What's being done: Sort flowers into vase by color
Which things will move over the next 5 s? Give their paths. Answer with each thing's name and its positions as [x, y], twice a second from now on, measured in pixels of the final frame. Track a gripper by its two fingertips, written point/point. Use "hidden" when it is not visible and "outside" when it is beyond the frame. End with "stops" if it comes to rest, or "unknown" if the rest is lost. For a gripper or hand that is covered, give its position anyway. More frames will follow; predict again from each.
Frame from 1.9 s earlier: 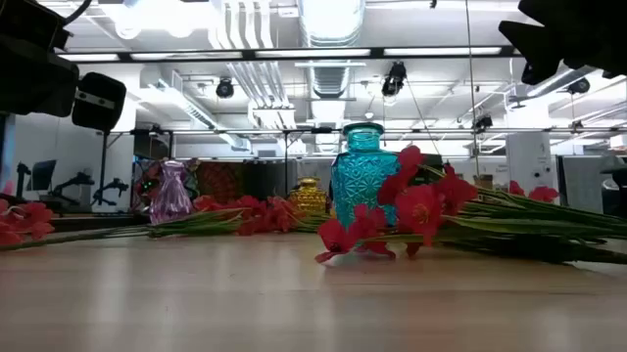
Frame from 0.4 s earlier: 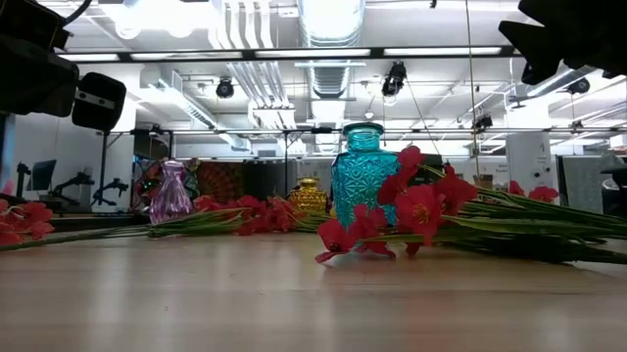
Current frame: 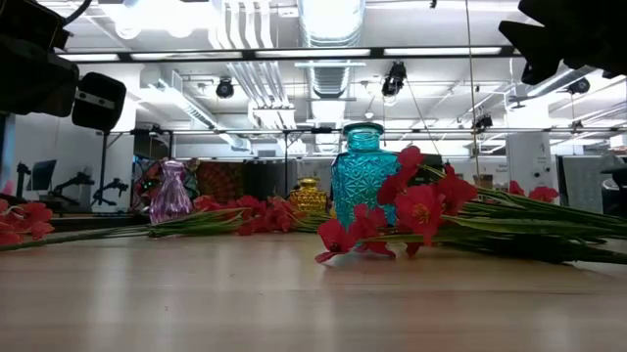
robot's left gripper: [64, 76]/[64, 76] [64, 76]/[64, 76] [64, 76]/[64, 76] outside outside outside [203, 35]/[203, 35] [224, 50]/[224, 50] [236, 39]/[236, 39] [237, 39]/[237, 39] [221, 1]/[221, 1]
robot's right gripper: [510, 24]/[493, 40] [510, 24]/[493, 40] [510, 24]/[493, 40] [510, 24]/[493, 40] [512, 8]/[494, 29] [471, 54]/[471, 69] [489, 109]/[489, 115] [487, 128]/[486, 132] [496, 137]/[493, 147] [486, 145]/[500, 161] [494, 188]/[523, 203]

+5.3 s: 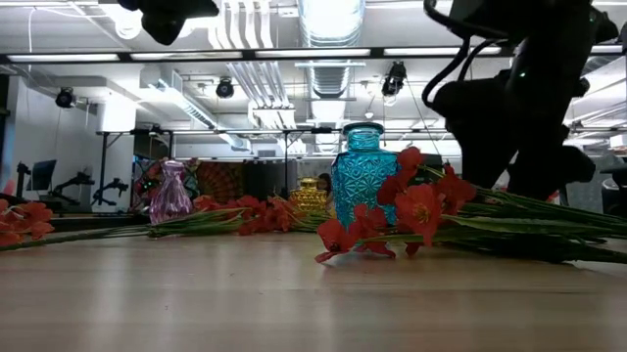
red flower bunch: [475, 217] [476, 218] [481, 218] [495, 216] [511, 214] stops
yellow flower bunch: hidden hidden hidden [436, 222] [436, 222] [436, 222] [436, 222] [436, 222] [433, 204] [425, 158] [418, 113]
robot's right gripper: [470, 212]/[504, 227] [468, 240]/[501, 247] [472, 232]/[486, 236] [470, 214]/[473, 215] [494, 216]/[503, 219] [510, 185]/[528, 193] [508, 198]/[513, 196] [514, 229]/[514, 221] [507, 242]/[508, 239] [495, 214]/[495, 213] [460, 144]/[460, 144]

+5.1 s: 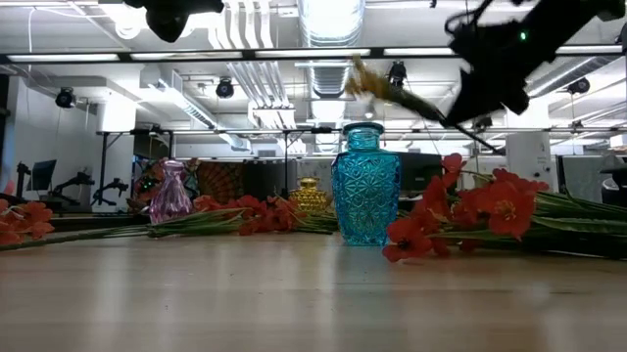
yellow flower bunch: [416, 104] [393, 52] [369, 0] [363, 15] [359, 25] [356, 31] [352, 73] [349, 99] stops
robot's left gripper: [219, 5]/[219, 5] [220, 3]/[220, 3] [220, 2]/[220, 2] [221, 1]/[221, 1] [221, 1]/[221, 1] [221, 1]/[221, 1] [221, 1]/[221, 1] [221, 1]/[221, 1] [218, 6]/[218, 6] [166, 28]/[166, 28] [111, 159]/[111, 159]
robot's right gripper: [442, 124]/[442, 124] [398, 10]/[398, 11] [362, 26]/[362, 27] [355, 54]/[355, 55] [355, 58]/[355, 58] [355, 61]/[356, 64] [354, 60]/[356, 67] [354, 59]/[357, 68] [373, 66]/[376, 77] [421, 71]/[425, 78] [425, 59]/[428, 65]

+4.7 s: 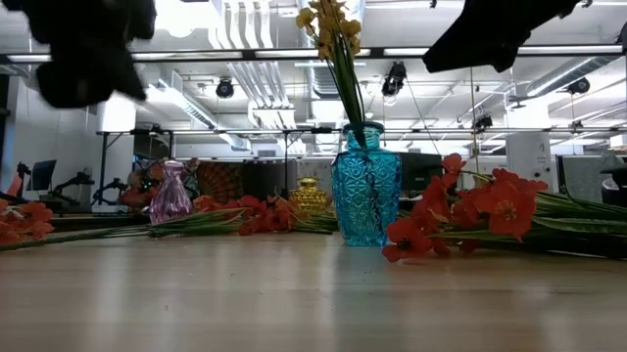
red flower bunch: [181, 224] [181, 224] [181, 224] [181, 224] [182, 224] [180, 206] [180, 146] [208, 66] [202, 11] [194, 7] [182, 44]
robot's left gripper: [143, 96]/[143, 96] [128, 171]/[128, 171] [129, 212]/[145, 210] [129, 234]/[145, 240] [139, 236]/[140, 236] [144, 215]/[144, 215] [153, 154]/[153, 154] [185, 83]/[185, 83] outside [194, 17]/[194, 17] [179, 61]/[179, 61]

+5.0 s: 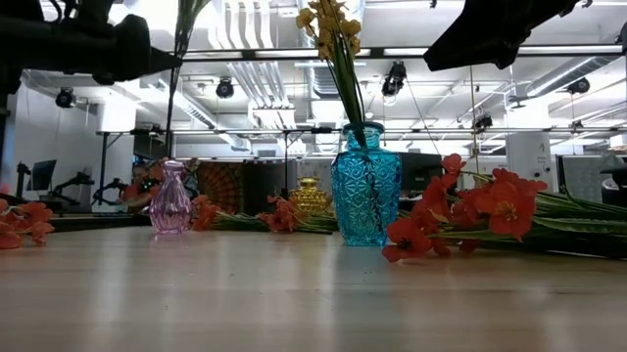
red flower bunch: [182, 44] [181, 58] [182, 70] [184, 79] [185, 87] [184, 109] [188, 123] [187, 125] stops
robot's left gripper: [179, 61]/[179, 61] [182, 63]/[182, 63] [179, 78]/[179, 78] [183, 87]/[183, 87] [184, 90]/[184, 90] [179, 94]/[184, 92] [178, 100]/[188, 96] [176, 102]/[187, 98] [172, 80]/[181, 75] [170, 35]/[176, 25] [168, 18]/[168, 3]
robot's right gripper: [426, 61]/[429, 68] [426, 61]/[429, 69] [426, 61]/[429, 69] [426, 62]/[429, 69] [426, 61]/[429, 69] [426, 61]/[429, 69] [426, 62]/[429, 69] [430, 68]/[435, 77] [445, 94]/[454, 101] [445, 123]/[454, 128] [444, 130]/[454, 133]

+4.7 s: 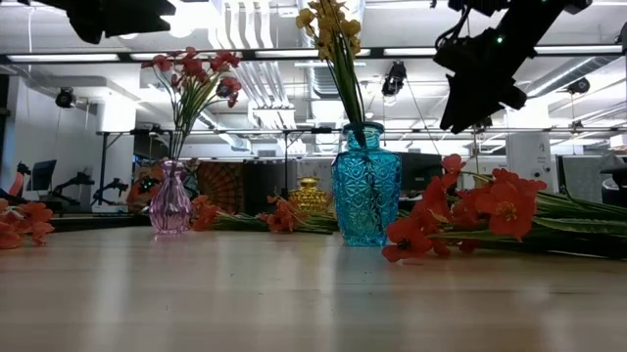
orange-red flower bunch: [18, 224] [18, 224] [18, 224] [18, 224] [18, 224] [17, 224] [19, 220] [32, 209] [43, 160] [47, 83] [31, 52]
robot's left gripper: [169, 23]/[174, 12] [166, 11]/outside [6, 114]/[13, 93] outside outside outside outside outside outside outside outside

